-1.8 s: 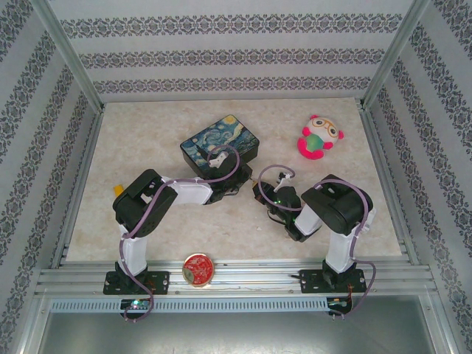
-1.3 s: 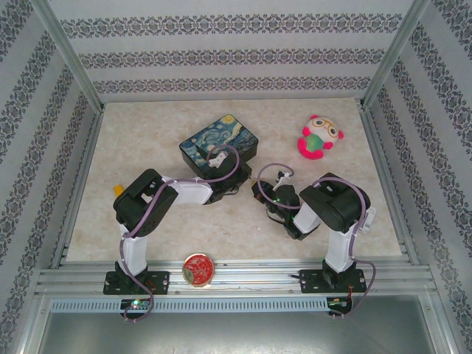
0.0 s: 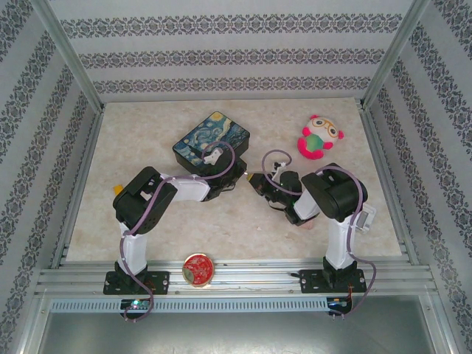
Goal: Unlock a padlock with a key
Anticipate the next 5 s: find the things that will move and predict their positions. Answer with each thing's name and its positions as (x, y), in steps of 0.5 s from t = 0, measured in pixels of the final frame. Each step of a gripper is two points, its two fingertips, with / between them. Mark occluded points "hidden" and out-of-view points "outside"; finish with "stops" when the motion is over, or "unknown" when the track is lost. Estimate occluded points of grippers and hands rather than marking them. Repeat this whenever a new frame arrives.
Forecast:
Starry Night tin box: (212, 144) (212, 144) (212, 144) (212, 144) (215, 144) (216, 144) (219, 145) (221, 145) (223, 146) stops
robot's left gripper: (241, 169)/(244, 165) (241, 169)/(244, 165) (241, 169)/(244, 165) (241, 169)/(244, 165) (242, 170)/(246, 166) (244, 170)/(247, 166) (246, 170)/(249, 166) (247, 171)/(250, 167) (248, 175)/(252, 171) (251, 174)/(252, 173) (245, 180)/(252, 174)
robot's right gripper: (247, 176)/(247, 176) (247, 176)/(247, 176) (246, 177)/(246, 177) (245, 178)/(245, 178) (243, 180)/(243, 180) (247, 178)/(247, 178) (248, 176)/(248, 176) (247, 172)/(251, 175) (254, 166)/(258, 168) (251, 178)/(254, 180) (262, 170)/(263, 170)

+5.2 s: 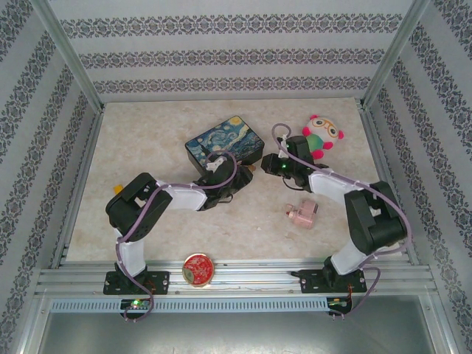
brass padlock: (250, 169) (250, 167) (249, 168) (245, 172) (243, 175) (242, 174) (241, 173) (241, 173) (242, 174) (244, 175) (247, 177)
robot's left gripper: (236, 183)/(249, 173) (228, 179)/(248, 168) (225, 180)/(244, 170) (225, 179)/(240, 170) (229, 180)/(243, 173) (233, 179)/(243, 175) (237, 179)/(245, 176) (240, 175)/(247, 173) (243, 173)/(244, 173) (246, 176)/(247, 175) (245, 178)/(246, 177)
robot's right gripper: (261, 160)/(263, 161) (256, 160)/(257, 160) (250, 161)/(251, 161) (243, 169)/(244, 170) (245, 180)/(247, 182) (260, 175)/(266, 177) (262, 174)/(268, 176) (262, 174)/(268, 176) (262, 174)/(268, 176) (256, 186)/(260, 185) (251, 190)/(255, 188)

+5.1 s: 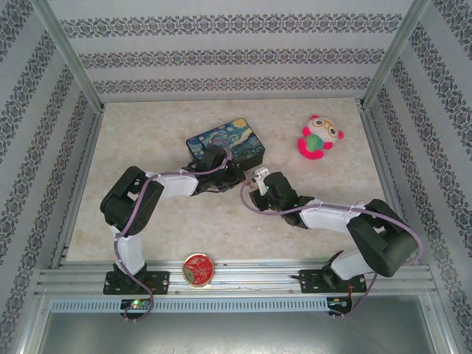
brass padlock: (247, 177) (247, 177) (246, 178) (246, 178) (245, 177) (244, 176) (240, 175) (237, 173) (234, 173) (232, 174) (231, 174)
small metal key: (253, 186) hidden hidden hidden hidden hidden hidden hidden hidden hidden (237, 186)
robot's left gripper: (245, 178)/(246, 177) (246, 178)/(246, 177) (246, 178)/(246, 177) (246, 178)/(250, 175) (244, 180)/(250, 175) (245, 178)/(247, 176) (234, 185)/(248, 173) (219, 173)/(235, 161) (191, 172)/(211, 162) (175, 169)/(197, 160) (176, 169)/(199, 162)
robot's right gripper: (251, 191)/(255, 189) (247, 192)/(253, 189) (247, 188)/(250, 186) (249, 184)/(249, 184) (246, 185)/(246, 185) (246, 184)/(246, 184) (240, 181)/(241, 181) (239, 180)/(240, 179) (238, 181)/(240, 181) (237, 180)/(241, 180) (234, 174)/(241, 173)

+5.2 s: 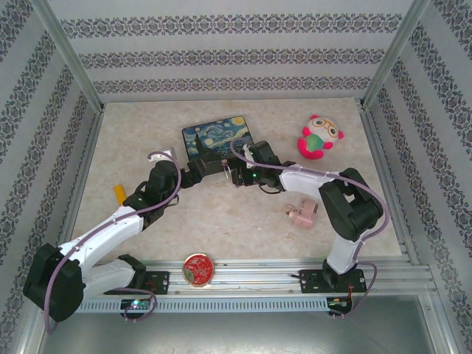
Starry Night tin box: (219, 145) (219, 145) (219, 145) (220, 145) (223, 149) stops
brass padlock: (230, 174) (229, 174) (229, 173) (230, 173) (236, 176) (239, 178) stops
small metal key: (237, 186) hidden hidden hidden hidden hidden (240, 195) (238, 194) (236, 192) stops
robot's left gripper: (176, 169)/(199, 162) (175, 169)/(197, 161) (175, 170)/(197, 161) (176, 171)/(198, 162) (174, 170)/(196, 161) (179, 170)/(205, 164) (190, 164)/(215, 159) (191, 168)/(216, 163) stops
robot's right gripper: (232, 175)/(240, 174) (230, 178)/(239, 176) (230, 178)/(239, 176) (232, 177)/(237, 176) (235, 182)/(241, 182) (238, 186)/(243, 187) (235, 187)/(240, 189) (234, 184)/(238, 187) (234, 183)/(237, 186) stops

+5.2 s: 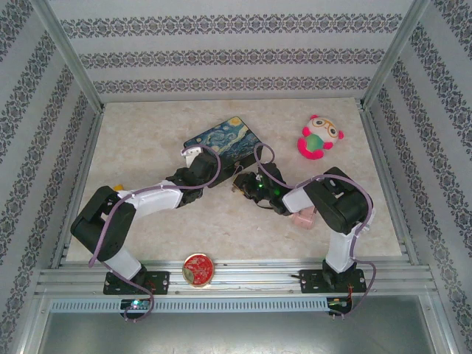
brass padlock: (239, 179) (239, 178) (249, 170) (256, 166) (261, 168) (271, 174) (283, 183) (285, 185) (285, 186) (278, 185) (270, 184)
small metal key: (234, 190) (233, 188) (242, 178) (248, 173) (252, 176) (257, 180) hidden hidden (288, 194) (279, 194) (269, 193)
robot's left gripper: (191, 170)/(216, 165) (192, 171)/(215, 165) (193, 172)/(216, 166) (193, 172)/(216, 166) (192, 172)/(214, 165) (183, 172)/(206, 163) (180, 172)/(203, 163) (180, 176)/(202, 167) (169, 179)/(192, 170) (169, 180)/(192, 170) (176, 181)/(198, 172)
robot's right gripper: (233, 179)/(236, 183) (234, 178)/(236, 181) (239, 171)/(241, 175) (248, 163)/(250, 166) (252, 167)/(254, 170) (261, 174)/(265, 176) (282, 183)/(288, 184) (285, 182)/(290, 181) (280, 188)/(285, 187) (275, 188)/(285, 186) (261, 172)/(274, 171)

